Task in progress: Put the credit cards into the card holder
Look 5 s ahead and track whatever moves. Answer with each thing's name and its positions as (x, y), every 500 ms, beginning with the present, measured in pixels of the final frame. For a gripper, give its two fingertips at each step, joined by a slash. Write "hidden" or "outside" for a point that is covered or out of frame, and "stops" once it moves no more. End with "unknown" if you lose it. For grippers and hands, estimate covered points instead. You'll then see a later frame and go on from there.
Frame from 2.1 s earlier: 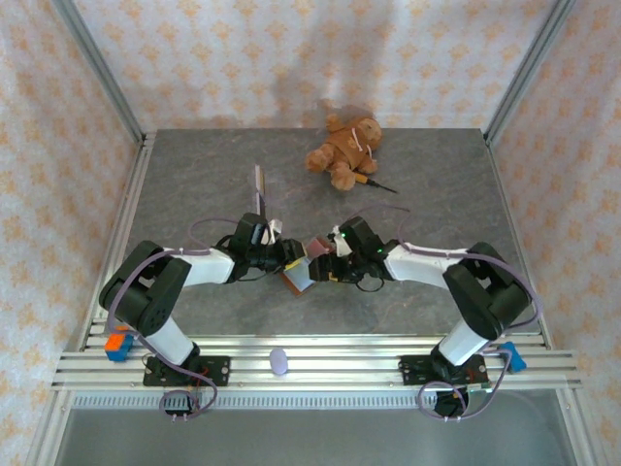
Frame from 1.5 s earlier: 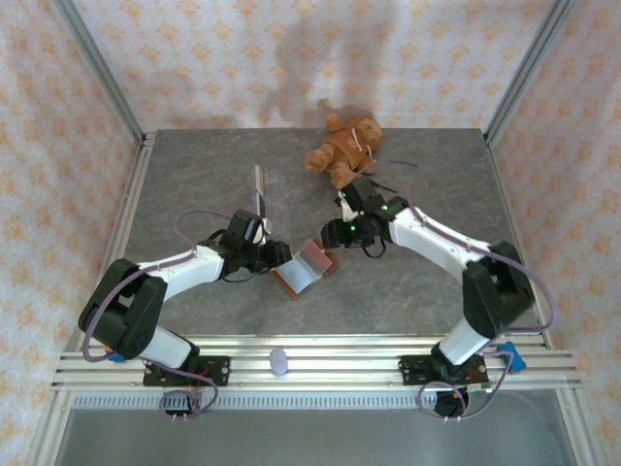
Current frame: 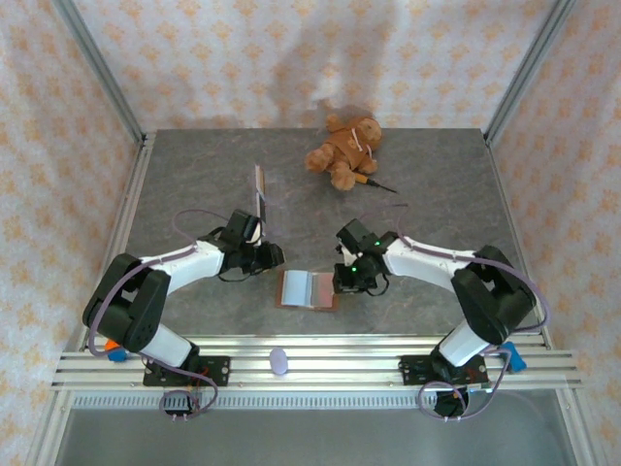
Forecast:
robot's left gripper: (274, 264)/(282, 260) (297, 270)/(303, 268) (297, 279)/(300, 278) (298, 278)/(301, 277) (298, 278)/(301, 277) (298, 278)/(302, 277) (273, 224)/(288, 222) (236, 185)/(267, 183) (237, 165)/(269, 166) (228, 172)/(259, 175) (232, 178)/(263, 182)
robot's right gripper: (338, 290)/(341, 290) (333, 291)/(336, 292) (345, 286)/(354, 286) (326, 283)/(341, 282) (341, 284)/(348, 284) (335, 282)/(348, 281) (332, 239)/(349, 238) (352, 230)/(372, 231) (352, 233)/(372, 233) (353, 235)/(372, 236) (354, 238)/(373, 240)

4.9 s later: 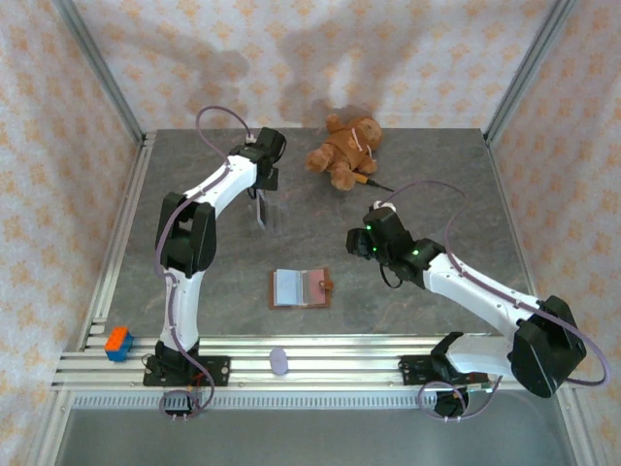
robot's left gripper: (231, 177)/(262, 180) (233, 178)/(261, 181) (232, 169)/(255, 170) (234, 171)/(260, 171) (236, 176)/(260, 178) (235, 174)/(252, 176) (237, 174)/(248, 174) (238, 171)/(247, 171) (257, 173)/(265, 173) (265, 174)/(271, 174) (259, 171)/(274, 172)

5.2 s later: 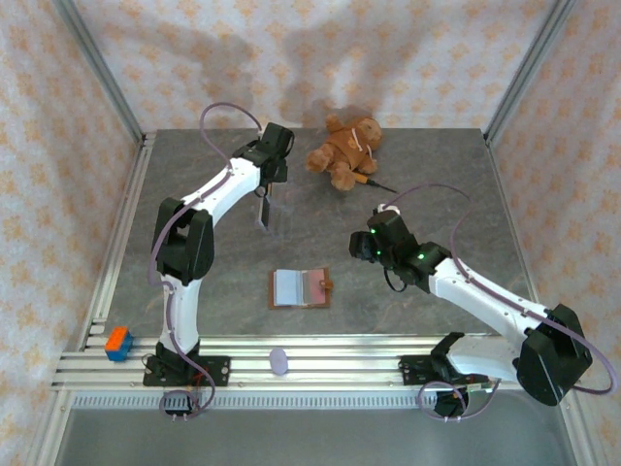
robot's left gripper: (261, 168)/(273, 169) (257, 172)/(272, 174) (254, 170)/(268, 173) (261, 170)/(264, 171) (255, 169)/(270, 173) (254, 172)/(269, 176) (253, 173)/(266, 177) (257, 169)/(265, 173) (254, 167)/(269, 174) (250, 173)/(264, 180) (250, 173)/(256, 176)

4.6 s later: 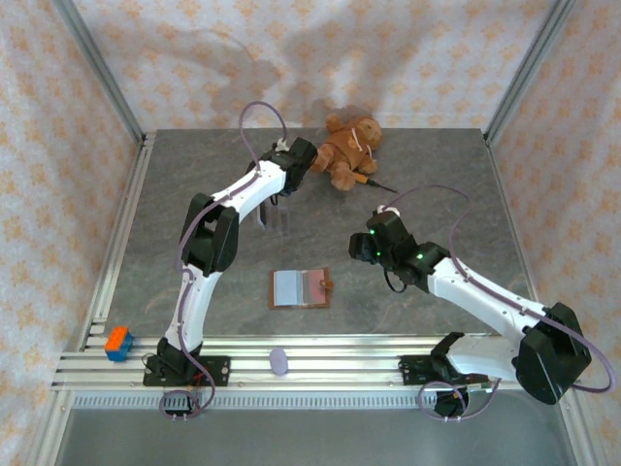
orange credit card: hidden hidden hidden hidden (293, 201) (306, 219) (309, 223) (308, 236) (306, 244) (301, 252) (287, 284)
robot's left gripper: (249, 173)/(262, 180) (251, 173)/(256, 176) (254, 174)/(255, 175) (266, 166)/(267, 166) (288, 222)/(288, 222) (303, 225)/(303, 225) (304, 224)/(304, 224) (301, 240)/(303, 235) (304, 243)/(306, 239) (303, 247)/(304, 246) (288, 281)/(288, 281)
robot's right gripper: (356, 242)/(378, 244) (357, 242)/(379, 244) (357, 242)/(379, 244) (351, 241)/(375, 243) (331, 252)/(352, 253) (317, 234)/(324, 246) (317, 222)/(317, 222) (312, 230)/(312, 230) (310, 239)/(310, 239) (309, 244)/(316, 249) (319, 284)/(337, 285)

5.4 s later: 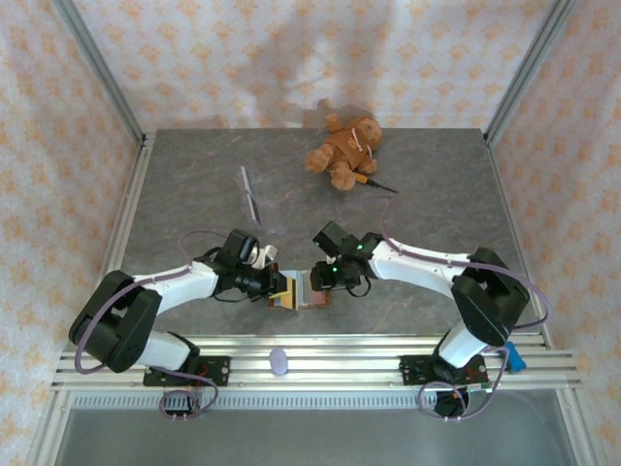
orange credit card: (286, 292) (289, 287) (292, 284) (294, 286) (294, 286) (296, 285) (297, 285) (298, 285) (298, 285) (297, 282) (291, 281)
robot's left gripper: (290, 290)/(290, 290) (294, 285)/(294, 285) (294, 281)/(295, 281) (296, 284)/(297, 284) (297, 282)/(297, 282) (299, 282)/(299, 282) (296, 284)/(296, 284) (300, 284)/(301, 284) (301, 284)/(303, 282) (299, 281)/(302, 280) (294, 278)/(294, 278)
robot's right gripper: (318, 285)/(332, 283) (330, 287)/(340, 285) (319, 285)/(333, 282) (332, 284)/(332, 284) stops

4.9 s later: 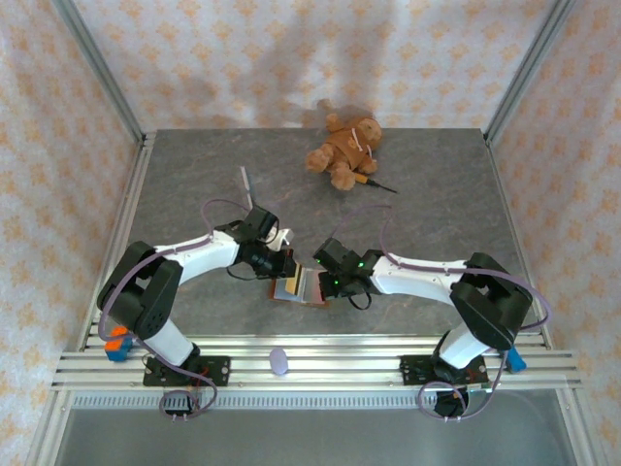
orange credit card: (293, 279) (295, 279) (298, 278) (299, 279) (300, 281) (301, 283) (303, 284) (304, 285) stops
robot's left gripper: (296, 275)/(296, 275) (297, 278)/(297, 278) (301, 274)/(301, 274) (298, 275)/(298, 275) (302, 279)/(302, 279) (304, 281)/(304, 281) (305, 283)/(305, 283) stops
robot's right gripper: (329, 287)/(329, 287) (330, 287)/(330, 287) (331, 286)/(331, 286) (331, 286)/(331, 286) (331, 287)/(331, 287) (329, 288)/(337, 288) stops

